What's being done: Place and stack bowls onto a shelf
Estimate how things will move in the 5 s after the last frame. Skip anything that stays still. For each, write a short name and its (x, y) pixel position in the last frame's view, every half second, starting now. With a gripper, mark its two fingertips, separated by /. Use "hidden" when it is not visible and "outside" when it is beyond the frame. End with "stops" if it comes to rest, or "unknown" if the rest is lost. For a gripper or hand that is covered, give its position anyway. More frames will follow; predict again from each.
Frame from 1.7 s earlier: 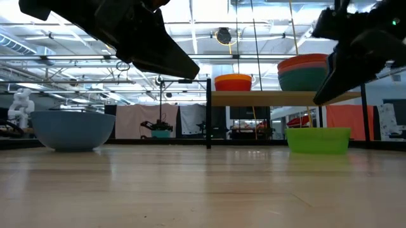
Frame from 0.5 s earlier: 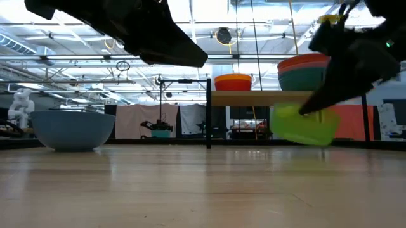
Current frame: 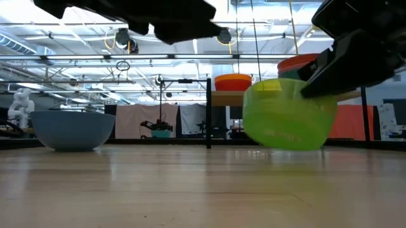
translucent lime green bowl: (290, 114) (294, 72) (291, 25) (281, 3) (267, 0) (255, 0) (248, 0) (248, 1) (249, 23) (243, 41) (240, 16)
robot's left gripper: (220, 31)/(214, 15) (229, 9)/outside outside outside outside outside outside outside outside (222, 17)/(222, 17) outside
robot's right gripper: (296, 95)/(296, 95) (318, 46)/(317, 46) outside outside outside outside outside outside outside outside outside

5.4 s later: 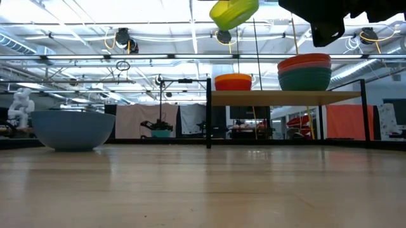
translucent lime green bowl: (234, 10) (233, 27) (232, 64) (232, 70) (232, 78) stops
robot's left gripper: outside (234, 18)/(234, 18) (236, 58)/(236, 58) (234, 64)/(234, 64) (232, 66)/(232, 66) (229, 62)/(230, 61) (213, 63)/(212, 60) (168, 74)/(166, 72) (103, 96)/(97, 94) (70, 117)/(61, 118) (63, 121)/(60, 122)
robot's right gripper: outside/(278, 5) outside/(275, 6) outside/(276, 11) outside/(277, 10) outside/(277, 10) outside/(277, 11) outside/(277, 14) outside/(277, 18) outside/(271, 23) (275, 4)/(263, 28) (275, 4)/(263, 28)

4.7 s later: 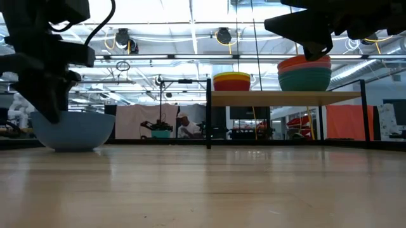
large blue bowl: (73, 130) (83, 127) (108, 84) (114, 47) (124, 46) (121, 59) (135, 67) (173, 79) (199, 92) (249, 54) (287, 31)
robot's left gripper: (65, 122)/(56, 124) (69, 118)/(68, 118) (94, 79)/(93, 79) (45, 34)/(43, 34) (42, 33)/(38, 32) (40, 41)/(32, 39) (59, 49)/(51, 48) (147, 64)/(113, 66) (174, 54)/(164, 57) (177, 41)/(178, 31) (166, 60)/(165, 54)
robot's right gripper: (275, 4)/(263, 28) (275, 4)/(263, 28) outside/(233, 22) outside outside (189, 28)/(172, 42) (185, 34)/(182, 37) (185, 42)/(185, 42) (195, 70)/(195, 70) (243, 23)/(243, 23) (286, 9)/(286, 9)

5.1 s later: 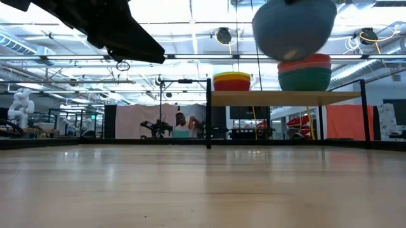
large blue bowl: (294, 27) (299, 29) (305, 32) (305, 41) (302, 56) (304, 61) stops
robot's left gripper: (165, 61)/(164, 54) (167, 58)/(166, 53) (167, 58)/(166, 54) (166, 58)/(166, 54) (166, 59)/(166, 54) (166, 59)/(166, 54) (166, 59)/(166, 54) (166, 59)/(166, 54) (172, 47)/(171, 42) (180, 42)/(180, 42) (165, 34)/(165, 34)
robot's right gripper: (286, 5)/(286, 5) outside (290, 19)/(290, 19) (290, 32)/(290, 32) (287, 51)/(287, 51) (287, 57)/(288, 57) (285, 53)/(288, 54) (274, 31)/(277, 32) (261, 18)/(261, 18) (260, 20)/(260, 20) (280, 32)/(280, 32)

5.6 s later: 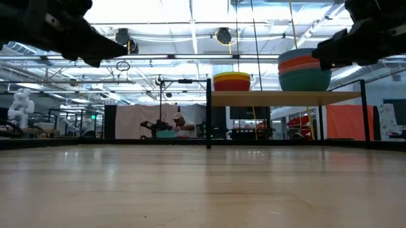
robot's left gripper: (129, 51)/(129, 51) (121, 59)/(121, 59) (116, 77)/(116, 77) (117, 75)/(117, 75) (117, 73)/(117, 73) (117, 72)/(117, 72) (117, 72)/(117, 72) (117, 72)/(117, 72) (117, 72)/(117, 72) (118, 71)/(117, 71) (113, 57)/(113, 57)
robot's right gripper: (311, 51)/(311, 51) (329, 51)/(329, 51) (340, 41)/(340, 41) (345, 42)/(345, 42) (355, 25)/(355, 25) (351, 36)/(351, 36) (330, 56)/(330, 56) (327, 63)/(327, 63) (332, 58)/(332, 58) (326, 61)/(326, 61) (326, 61)/(326, 61)

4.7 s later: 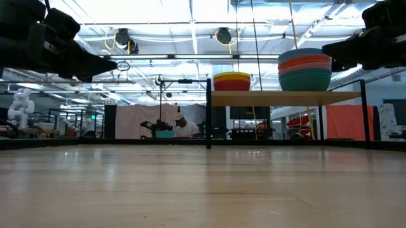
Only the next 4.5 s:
robot's left gripper: (117, 66)/(117, 66) (109, 54)/(109, 54) (102, 46)/(101, 46) (99, 55)/(99, 55) stops

